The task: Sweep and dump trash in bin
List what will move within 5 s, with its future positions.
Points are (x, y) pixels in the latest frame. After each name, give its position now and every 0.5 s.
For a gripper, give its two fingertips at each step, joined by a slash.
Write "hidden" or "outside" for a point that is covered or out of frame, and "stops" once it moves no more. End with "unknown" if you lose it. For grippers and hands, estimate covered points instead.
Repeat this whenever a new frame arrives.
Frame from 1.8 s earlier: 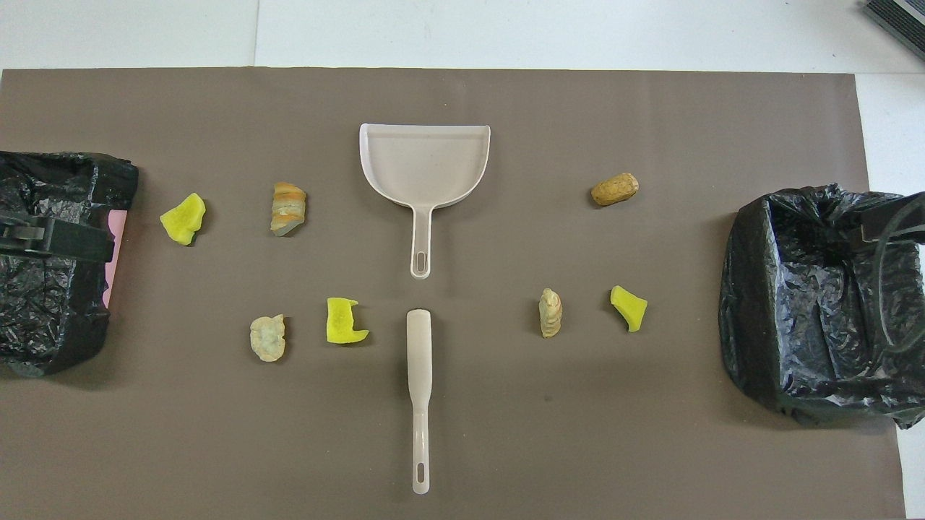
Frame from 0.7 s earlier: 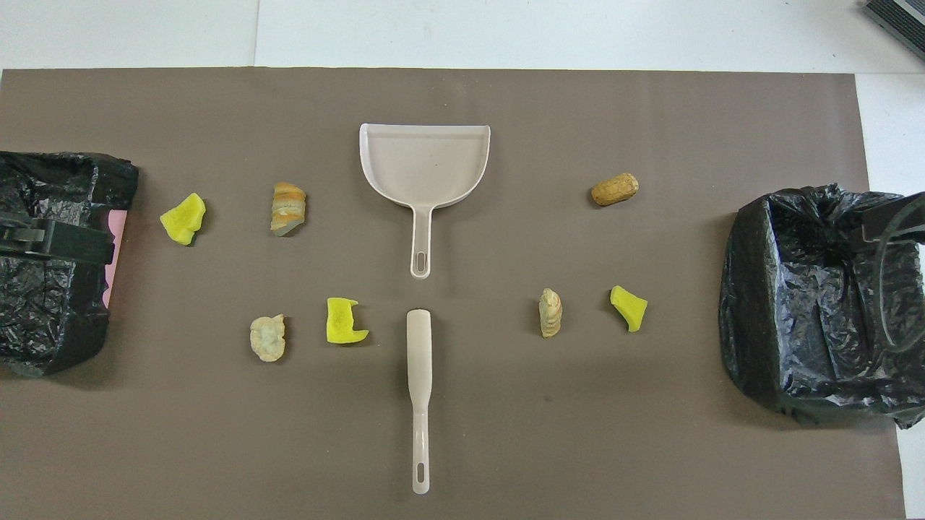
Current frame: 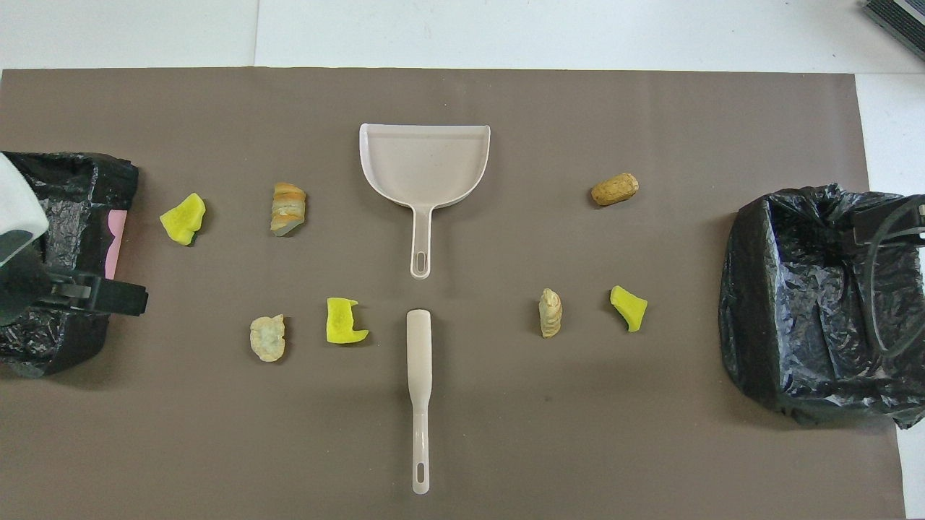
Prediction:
beige dustpan: (423, 176) (423, 176) (423, 176) (423, 176) (423, 176) (423, 176) (427, 176) (443, 168) (458, 147) (455, 158) (446, 208)
beige hand brush: (419, 396) (419, 396) (419, 396) (419, 396) (419, 396) (422, 396) (418, 394) (361, 367) (260, 297) (172, 226) (143, 217)
robot's left gripper: (135, 299)/(48, 288) (253, 347)/(174, 335) (357, 391)/(286, 382) (424, 436)/(362, 426) (445, 449)/(399, 442) (440, 449)/(409, 444) (424, 448)/(408, 446) (368, 423)/(350, 422) (266, 347)/(247, 346) (169, 273)/(150, 271) (142, 265)/(124, 263)
robot's right gripper: outside/(852, 240) (865, 230)/(785, 231) (680, 195)/(615, 196) (548, 211)/(492, 202) (482, 234)/(429, 222) (456, 247)/(404, 237) (446, 248)/(408, 241) (443, 235)/(424, 234) (465, 213)/(446, 211) (485, 219)/(466, 224) (509, 249)/(495, 263)

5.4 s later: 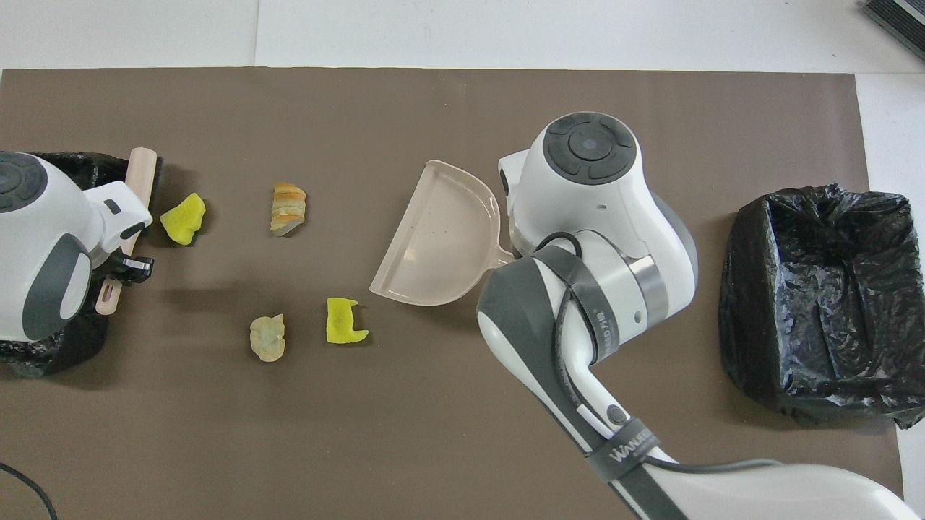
beige dustpan: (451, 243) (490, 277) (481, 315) (481, 315) (480, 315) (480, 315) (480, 315) (480, 315) (478, 315) (477, 316) (467, 321)
beige hand brush: (129, 228) (162, 238) (218, 239) (270, 256) (322, 290) (378, 320) (399, 343) (362, 364) (238, 364) (227, 390) (286, 389)
yellow wedge-shaped scrap: (184, 218) (204, 218) (260, 221) (312, 236) (365, 270) (421, 303) (457, 323) (457, 325) (455, 325) (454, 326) (444, 331)
orange striped bread piece: (288, 208) (288, 208) (294, 208) (339, 213) (388, 243) (445, 272) (485, 288) (484, 289) (483, 289) (481, 290) (470, 295)
pale lumpy bread piece: (267, 338) (267, 338) (267, 338) (267, 338) hidden hidden (267, 338) (267, 338) (267, 338) (271, 337) (291, 331)
yellow L-shaped scrap: (344, 322) (344, 322) (344, 322) (345, 324) (349, 335) (351, 342) hidden hidden (354, 344) stops
robot's left gripper: (126, 278)/(107, 276) (152, 286)/(135, 283) (203, 286)/(188, 280) (250, 302)/(237, 294) (307, 335)/(294, 327) (352, 367)/(339, 359) (399, 394)/(385, 387) (363, 421)/(346, 418) (258, 413)/(239, 417) (244, 439)/(226, 446) (315, 433)/(299, 440)
robot's right gripper: (532, 262)/(522, 281) (582, 278)/(579, 298) (557, 303)/(556, 322) (557, 303)/(556, 323) (556, 303)/(555, 322) (557, 304)/(556, 323) (557, 304)/(556, 323) (557, 304)/(556, 323) (556, 305)/(555, 324) (555, 304)/(554, 323) (544, 309)/(544, 328)

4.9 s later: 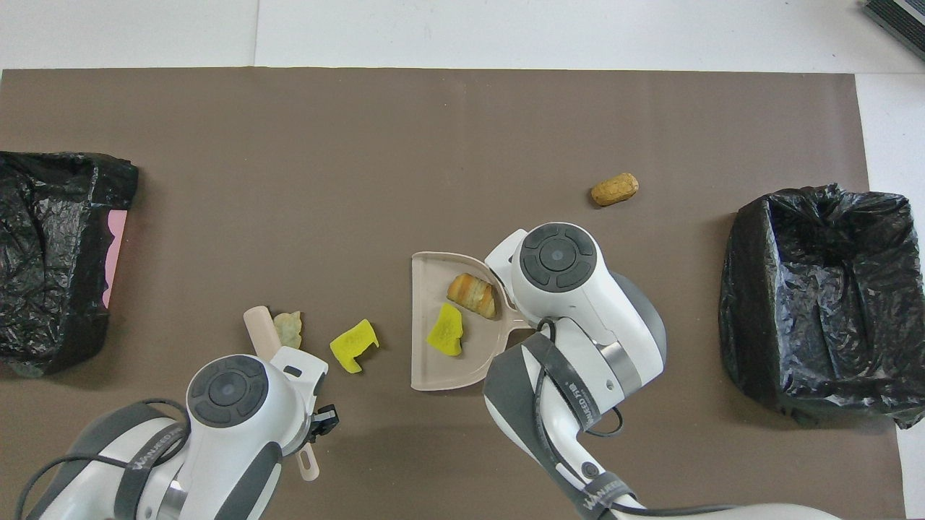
beige dustpan: (468, 321) (460, 324) (460, 324) (460, 323) (466, 317) (487, 299) (533, 279) (647, 271) (794, 300) (902, 337) (918, 345)
beige hand brush: (282, 390) (328, 383) (383, 377) (424, 380) (411, 380) (393, 387) (394, 421) (410, 460) (417, 468) stops
yellow wedge-shaped scrap: (445, 331) (439, 333) (453, 331) (467, 332) (473, 328) (495, 313) (545, 293) (659, 285) (805, 314) (905, 347) hidden
orange striped bread piece: (471, 295) (462, 298) (463, 297) (465, 296) (471, 290) (493, 273) (542, 252) (655, 242) (801, 269) (909, 301) (901, 304)
pale lumpy bread piece: (286, 332) (339, 323) (391, 313) (411, 315) (419, 308) (442, 289) (487, 272) (597, 266) (740, 296) (849, 332) (859, 340)
yellow L-shaped scrap: (354, 344) (367, 343) (416, 342) (441, 349) (440, 345) (449, 331) (497, 317) (612, 315) (759, 349) (875, 384) (894, 382)
robot's left gripper: (307, 435)/(291, 442) (348, 427)/(332, 432) (399, 427)/(383, 428) (443, 431)/(427, 429) (416, 429)/(399, 430) (411, 430)/(394, 433) (416, 471)/(399, 474) (423, 515)/(407, 518) outside outside (455, 433)/(397, 431)
robot's right gripper: (545, 308)/(544, 328) (535, 314)/(535, 333) (535, 314)/(535, 333) (536, 315)/(535, 334) (544, 307)/(543, 326) (564, 292)/(563, 311) (617, 265)/(618, 285) (742, 245)/(745, 265) (910, 275)/(916, 298) outside outside

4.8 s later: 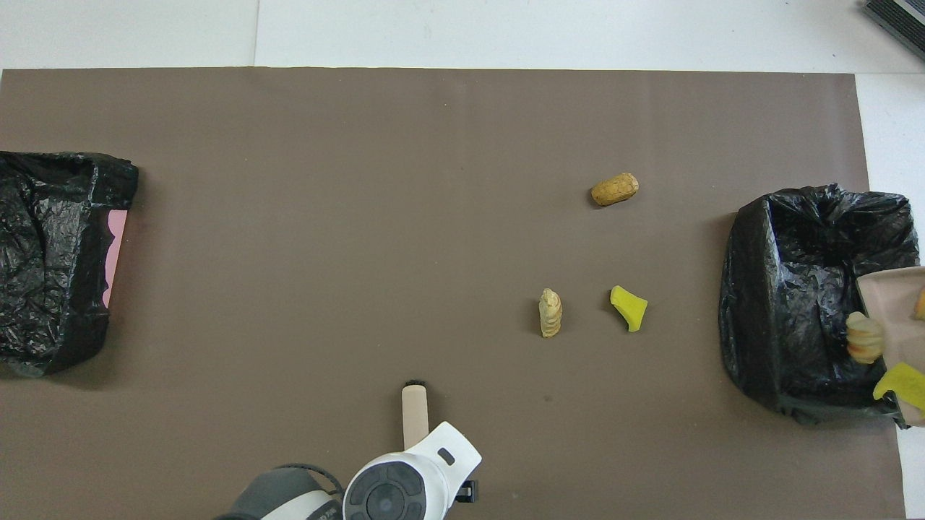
beige dustpan: (919, 344) (915, 346) (920, 328) (923, 291) (905, 308) (826, 307) (696, 280) (579, 249) (504, 217) (452, 220) (418, 229)
orange striped bread piece: (924, 303) (868, 305) (848, 307) (848, 306) hidden hidden hidden hidden (848, 306) stops
pale lumpy bread piece: (864, 337) (851, 345) (848, 349) (845, 348) hidden hidden hidden hidden (844, 348) stops
yellow L-shaped scrap: (900, 384) (886, 379) (882, 375) (884, 373) hidden (885, 373) hidden hidden (885, 373) stops
robot's left gripper: (456, 486)/(403, 486) (426, 353)/(365, 349) (293, 270)/(223, 256) (137, 236)/(52, 219) (122, 241)/(35, 223) (120, 242)/(32, 224) (110, 245)/(22, 229) stops
robot's right gripper: outside outside outside outside outside outside (811, 285)/(807, 308) (656, 288)/(643, 304) (539, 282)/(519, 287) (451, 287)/(431, 286) (447, 289)/(405, 285)

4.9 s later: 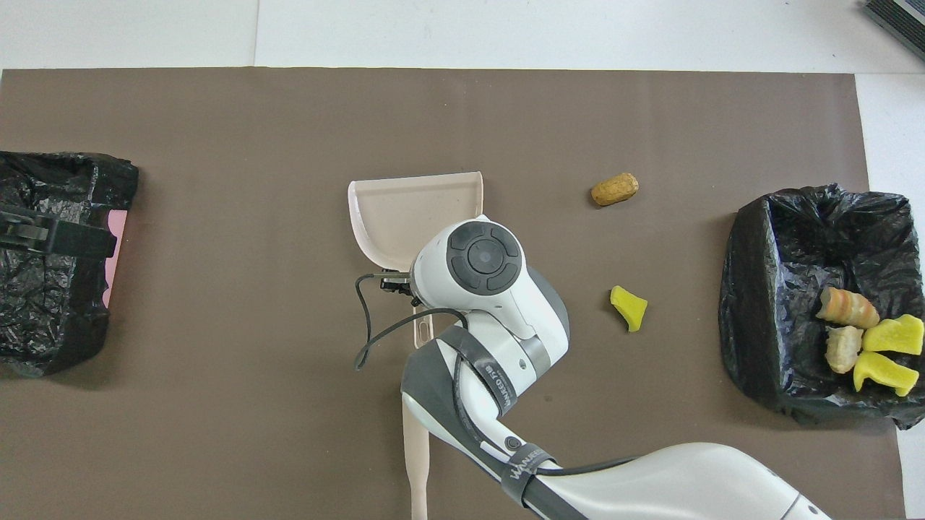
beige dustpan: (418, 228) (418, 230) (418, 230) (418, 230) (418, 230) (418, 230) (418, 230) (418, 230) (410, 227) (397, 228) (405, 254)
beige hand brush: (418, 471) (418, 471) (418, 471) (418, 471) (418, 471) (418, 471) (418, 471) (419, 471) (420, 470) (426, 465) (480, 423)
robot's left gripper: (105, 245)/(16, 229) (105, 245)/(16, 229) (109, 251)/(20, 235) (205, 254)/(123, 239) (381, 276)/(315, 275) (447, 286)/(391, 290) (448, 301)/(396, 304) (431, 302)/(413, 303) (416, 293)/(398, 291) (348, 297)/(332, 285) (331, 300)/(321, 284)
robot's right gripper: (436, 289)/(404, 287) (490, 308)/(430, 304) (484, 395)/(420, 397) (478, 470)/(417, 472) (450, 491)/(394, 495) (451, 499)/(405, 502) (451, 512)/(412, 515) (444, 512)/(415, 514) (434, 513)/(417, 515) (434, 510)/(418, 510) (481, 480)/(463, 480)

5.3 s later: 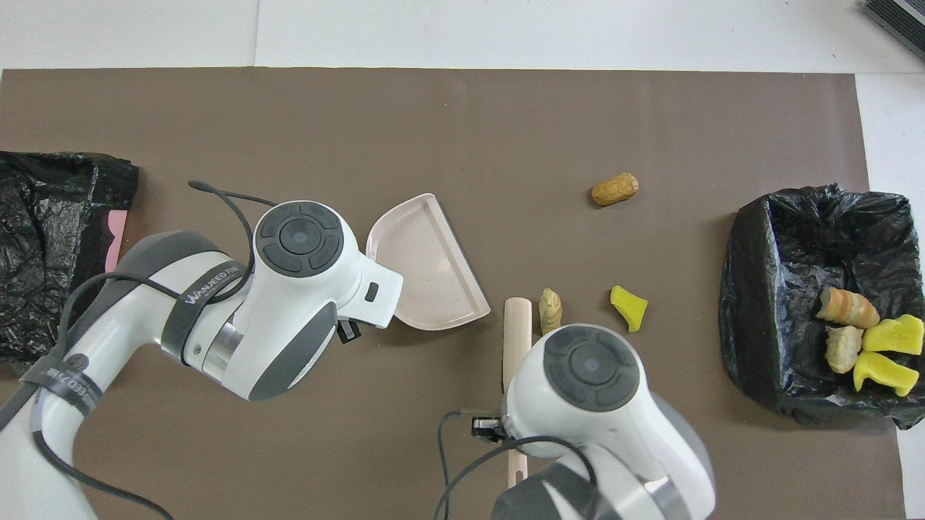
beige dustpan: (415, 270) (433, 286) (441, 300) (442, 308) stops
beige hand brush: (517, 391) (619, 334) (661, 265) (663, 226) (623, 232) (570, 264) (529, 298) (560, 290) (644, 290) (689, 332) (687, 355)
small brown bread roll: (614, 189) (614, 189) (614, 189) (608, 192) (573, 204) (507, 238) (430, 296) (419, 310) stops
ridged croissant piece: (549, 312) (549, 312) (549, 312) (549, 312) (549, 312) (545, 314) (527, 326) stops
robot's left gripper: (341, 311)/(333, 294) (360, 325)/(353, 308) (368, 337)/(363, 319) (365, 343)/(359, 326) stops
robot's right gripper: (526, 440)/(507, 439) (633, 371)/(615, 369) (689, 291)/(672, 294) (694, 241)/(678, 246) (643, 251)/(629, 258) (593, 285)/(580, 293) (553, 321)/(543, 331) (578, 303)/(567, 313) (676, 320)/(661, 324) (709, 369)/(693, 372) (685, 385)/(670, 388)

